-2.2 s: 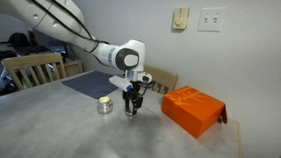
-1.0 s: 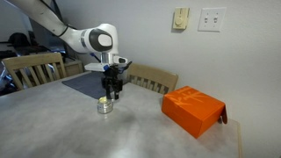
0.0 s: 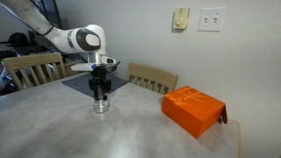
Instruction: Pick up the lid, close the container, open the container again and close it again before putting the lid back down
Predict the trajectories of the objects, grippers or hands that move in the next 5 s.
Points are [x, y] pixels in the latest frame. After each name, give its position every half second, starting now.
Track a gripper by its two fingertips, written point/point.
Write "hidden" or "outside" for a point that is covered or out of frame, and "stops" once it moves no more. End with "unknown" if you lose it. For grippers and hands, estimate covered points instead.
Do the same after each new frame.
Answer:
round silver lid: [101, 100] [100, 99] [100, 98] [99, 98] [100, 98] [103, 100] [107, 102] stops
small silver jar: [101, 105] [101, 105] [101, 104] [101, 104] [101, 104] [104, 105] [107, 106] stops
gripper: [105, 100]/[97, 98] [106, 98]/[97, 97] [105, 97]/[97, 95] [104, 97]/[95, 96] [104, 98]/[95, 97] [107, 101]/[98, 99] [112, 101]/[103, 100] [114, 100]/[101, 97] [109, 92]/[98, 90] [111, 93]/[100, 90] [112, 102]/[101, 97]

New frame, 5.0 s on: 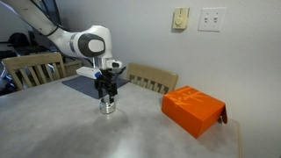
round silver lid: [107, 101] [107, 101] [108, 102] [108, 101] [107, 99] [111, 95] [122, 101] [124, 123] [121, 126] stops
gripper: [112, 102]/[101, 97] [113, 106]/[102, 101] [114, 104]/[104, 100] [113, 103]/[106, 100] [113, 100]/[106, 97] [116, 95]/[108, 92] [131, 100]/[124, 94] [135, 114]/[128, 107] [129, 114]/[122, 108] [127, 105]/[121, 101] [113, 96]/[106, 92]

